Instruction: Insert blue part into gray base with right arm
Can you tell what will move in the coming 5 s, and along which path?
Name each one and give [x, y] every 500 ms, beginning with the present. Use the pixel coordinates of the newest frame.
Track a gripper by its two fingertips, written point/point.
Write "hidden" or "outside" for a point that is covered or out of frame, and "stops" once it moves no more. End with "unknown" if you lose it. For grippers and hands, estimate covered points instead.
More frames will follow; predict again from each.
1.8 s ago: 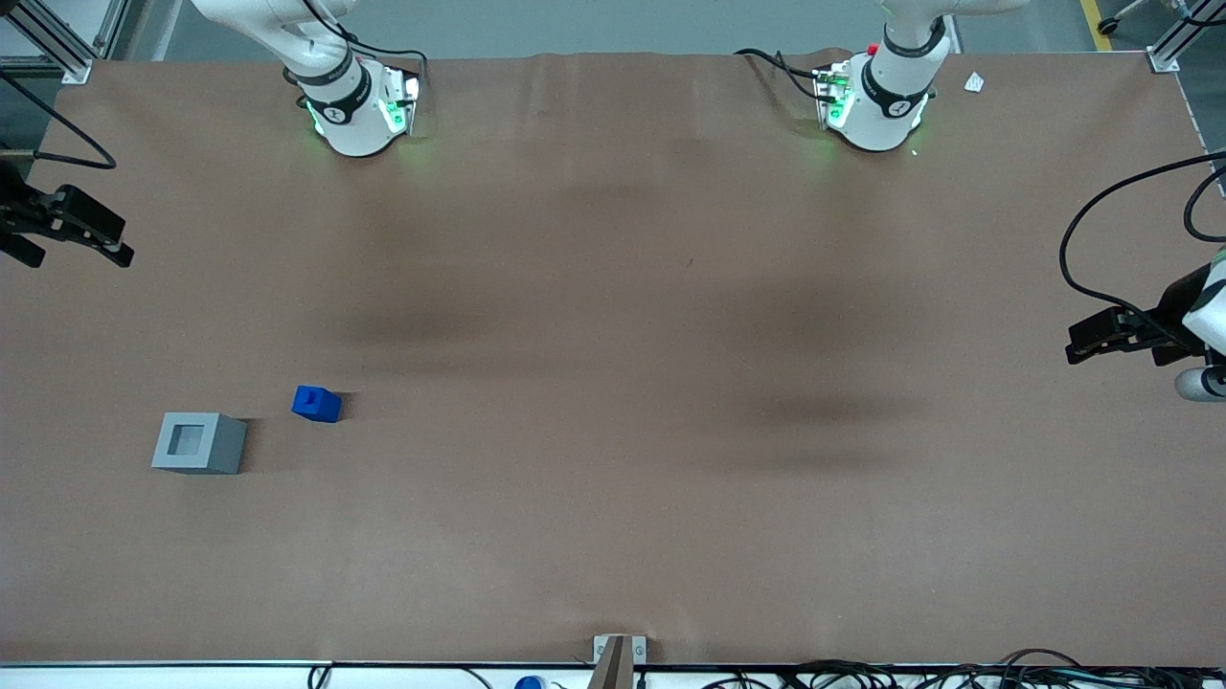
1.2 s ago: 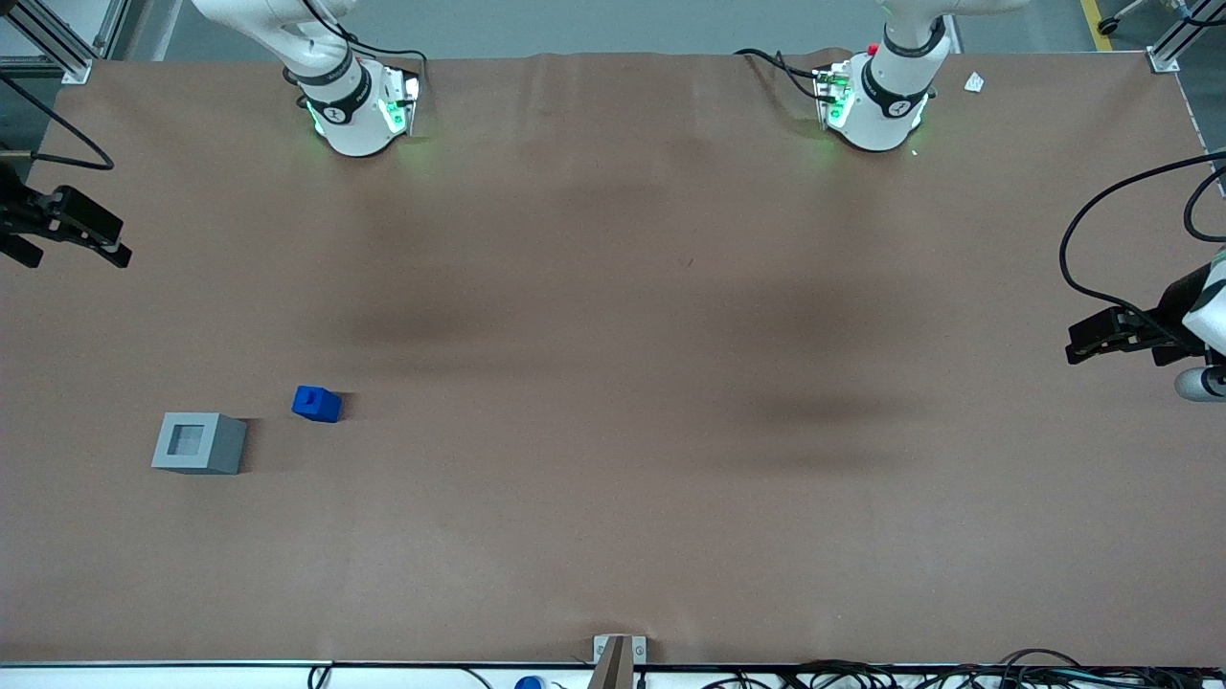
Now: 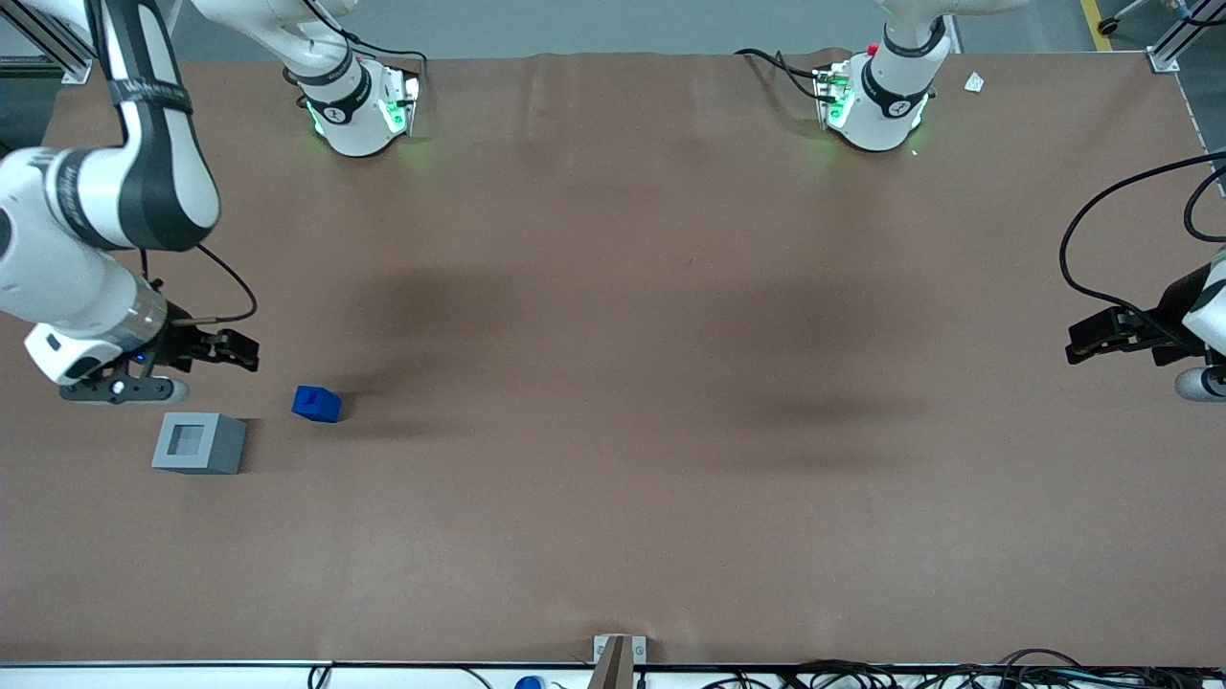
blue block part: [316, 404] [316, 404] [316, 404] [316, 404] [315, 404] [314, 404] [284, 399] [233, 395] [182, 403] [168, 416] [171, 422]
gripper: [191, 365]/[252, 365] [230, 388]/[286, 388] [266, 399]/[316, 400] [278, 402]/[323, 404] [291, 401]/[329, 403] [299, 402]/[325, 403] [281, 403]/[308, 405] [209, 394]/[237, 396] [147, 400]/[177, 401] [148, 417]/[178, 418] [142, 423]/[173, 424]

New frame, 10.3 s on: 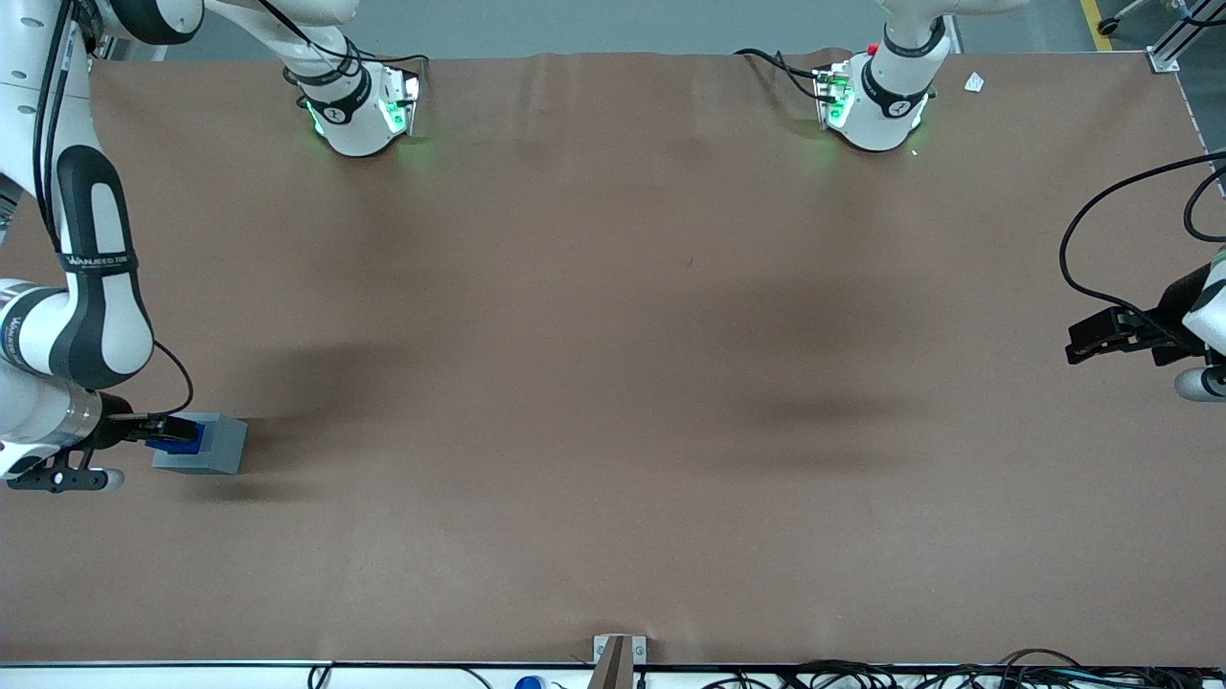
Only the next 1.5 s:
gripper: [139, 436]/[194, 436] [105, 426]/[165, 425] [90, 360]/[160, 358] [82, 279]/[158, 277]

